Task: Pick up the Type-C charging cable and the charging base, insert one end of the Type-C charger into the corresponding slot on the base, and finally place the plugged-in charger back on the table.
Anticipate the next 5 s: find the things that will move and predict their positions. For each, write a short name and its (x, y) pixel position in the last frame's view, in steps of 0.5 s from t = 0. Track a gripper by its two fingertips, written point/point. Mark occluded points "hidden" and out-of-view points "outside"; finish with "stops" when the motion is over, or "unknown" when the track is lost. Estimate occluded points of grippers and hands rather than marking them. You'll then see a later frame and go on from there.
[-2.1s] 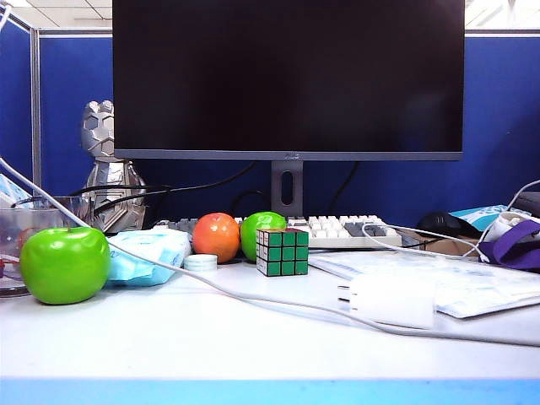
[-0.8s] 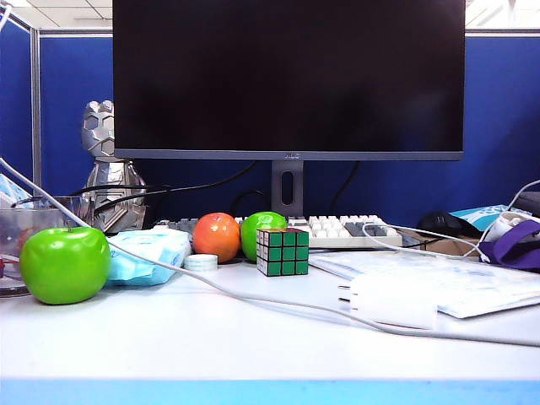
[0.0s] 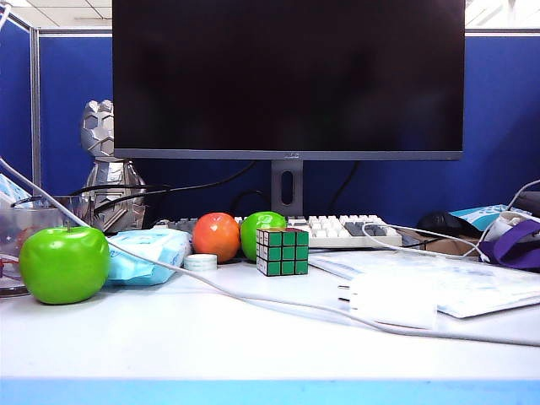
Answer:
white charging base: (393, 301) (393, 301) (393, 301) (393, 301) (391, 297) (359, 258) (231, 239) (189, 300) stops
robot's right gripper: outside (399, 53)/(400, 54) (378, 204)/(414, 217) (377, 279)/(407, 283) (389, 304)/(407, 304) (365, 260)/(374, 255) (207, 227)/(209, 212) (189, 307)/(190, 290) (188, 212)/(205, 198) (165, 171)/(208, 201) (163, 249)/(200, 277)

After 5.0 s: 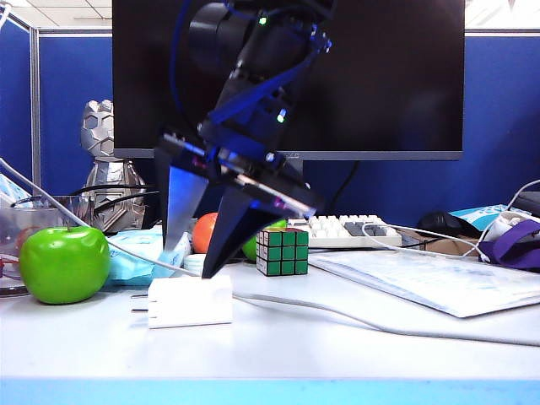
white charging base: (189, 301) (190, 300) (193, 293) (188, 289) (197, 277) (195, 280) (179, 292) (159, 294) stops
robot's right gripper: (163, 248)/(201, 276) (162, 275)/(187, 304) (179, 277)/(197, 301) (183, 278)/(199, 291) (188, 274)/(214, 304) (172, 285)/(198, 302) (149, 293)/(177, 309) (117, 251)/(189, 304) (183, 125)/(231, 170) (343, 122)/(351, 127) (472, 164)/(473, 164)

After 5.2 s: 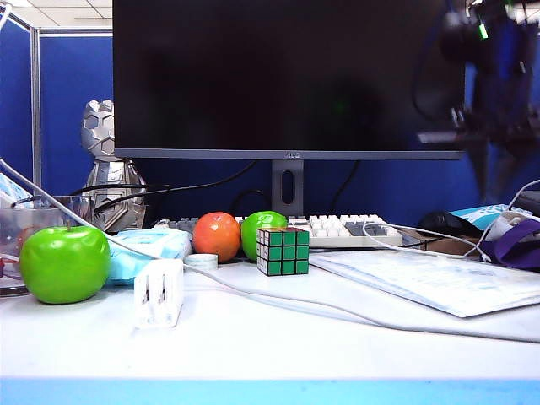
white Type-C charging cable: (445, 235) (445, 235) (445, 235) (445, 235) (445, 235) (429, 226) (409, 216) (385, 207) (368, 198) (360, 191) (352, 187)
robot's left gripper: outside outside outside outside outside outside outside outside (103, 16)/(103, 16) (121, 151)/(178, 108) (126, 250)/(196, 218)
robot's right gripper: (487, 202)/(496, 202) (463, 245)/(495, 251) (478, 244)/(509, 250) (472, 248)/(500, 254) (487, 266)/(499, 269) (472, 233)/(476, 234) (415, 133)/(417, 135) (356, 103)/(358, 106) (351, 89)/(352, 92) (349, 64)/(351, 67) (341, 61)/(343, 65)

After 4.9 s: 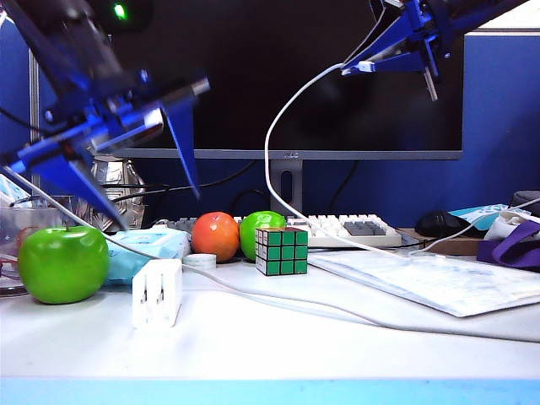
white charging base: (159, 294) (159, 294) (159, 294) (159, 294) (159, 294) (157, 294) (174, 287) (206, 274) hidden hidden hidden
white Type-C charging cable: (353, 187) (348, 186) (348, 186) (348, 186) (348, 186) (348, 186) (347, 185) (347, 184) (349, 186) (351, 188) (356, 206)
robot's left gripper: (128, 238)/(197, 205) (125, 285)/(199, 264) (122, 307)/(197, 290) (131, 314)/(203, 301) (119, 299)/(189, 294) (127, 315)/(196, 312) (155, 316)/(182, 315) (240, 265)/(264, 256) (308, 80)/(325, 61) outside outside
robot's right gripper: (342, 62)/(344, 65) (341, 61)/(342, 65) (341, 61)/(342, 64) (341, 61)/(342, 65) (341, 62)/(342, 65) (341, 61)/(342, 65) (340, 61)/(342, 65) (338, 48)/(339, 52) outside (367, 46)/(369, 49) (379, 98)/(382, 99)

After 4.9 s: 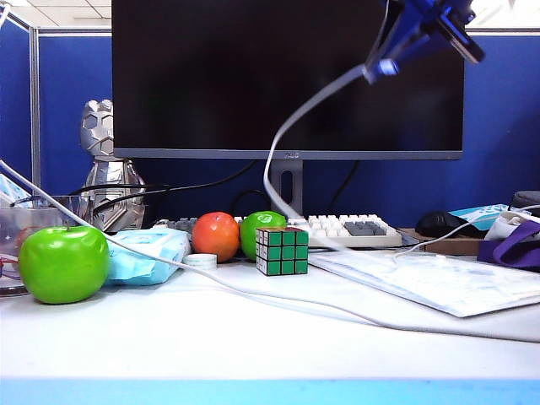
white Type-C charging cable: (353, 189) (364, 248) (347, 265) (341, 274) (344, 279) (344, 279) (344, 279) (341, 276) (323, 254) (302, 165) (286, 162)
robot's right gripper: (368, 71)/(371, 73) (363, 179)/(366, 181) (317, 253)/(320, 254) (302, 260)/(328, 269) (331, 273)/(369, 275) (334, 275)/(368, 275) (339, 291)/(365, 290) (352, 290)/(355, 290) (320, 183)/(322, 184) outside outside

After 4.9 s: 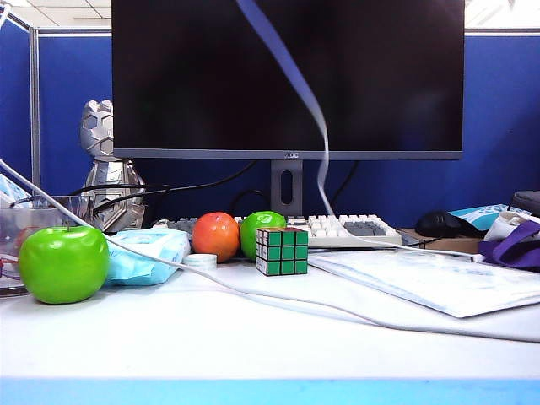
white Type-C charging cable: (329, 156) (178, 178) (119, 177) (106, 172) (105, 175) (110, 177) (117, 181) (115, 181) (114, 183) (116, 184) (122, 186)

